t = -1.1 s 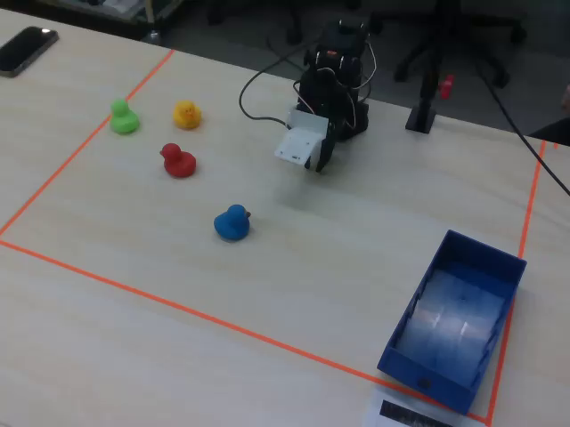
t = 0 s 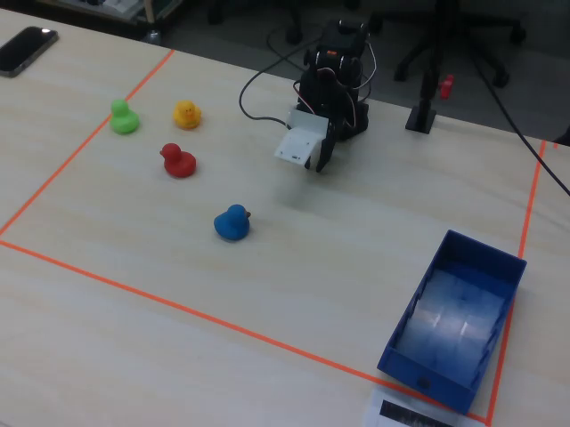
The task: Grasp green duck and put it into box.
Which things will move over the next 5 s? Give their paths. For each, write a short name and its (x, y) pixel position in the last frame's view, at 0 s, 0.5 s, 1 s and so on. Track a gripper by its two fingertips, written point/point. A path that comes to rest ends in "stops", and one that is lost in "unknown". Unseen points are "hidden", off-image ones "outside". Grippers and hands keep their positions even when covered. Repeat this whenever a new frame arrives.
green rubber duck: (124, 118) (124, 118) (124, 118) (124, 118) (124, 118) (124, 118) (124, 118) (125, 115) (130, 106) (134, 97) (286, 135)
gripper: (310, 170)/(313, 171) (308, 169)/(312, 171) (305, 168)/(305, 168) (227, 122)/(232, 129) (122, 54)/(115, 70) (104, 75)/(94, 93) (99, 89)/(89, 108) (109, 101)/(100, 121) (109, 109)/(106, 117) (102, 95)/(100, 97) (306, 152)/(307, 153)

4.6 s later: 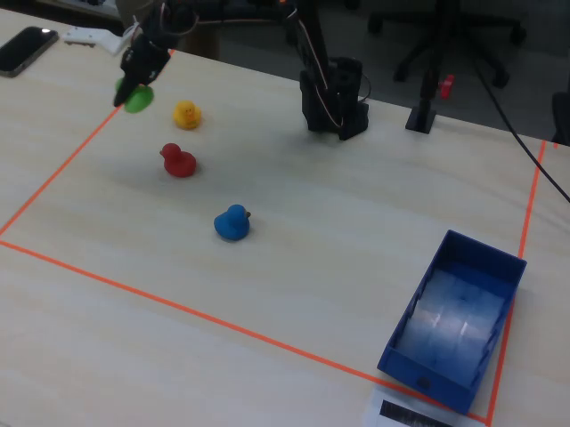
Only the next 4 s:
green rubber duck: (134, 95) (323, 145) (426, 199) (468, 231) (476, 278) (471, 311) (472, 320) stops
gripper: (127, 108)/(126, 109) (343, 163)/(345, 165) (424, 232)/(427, 233) (461, 258)/(465, 259) (480, 273)/(493, 274) (446, 282)/(453, 283) (359, 162)/(359, 162) (307, 183)/(307, 183) (309, 169)/(311, 170)

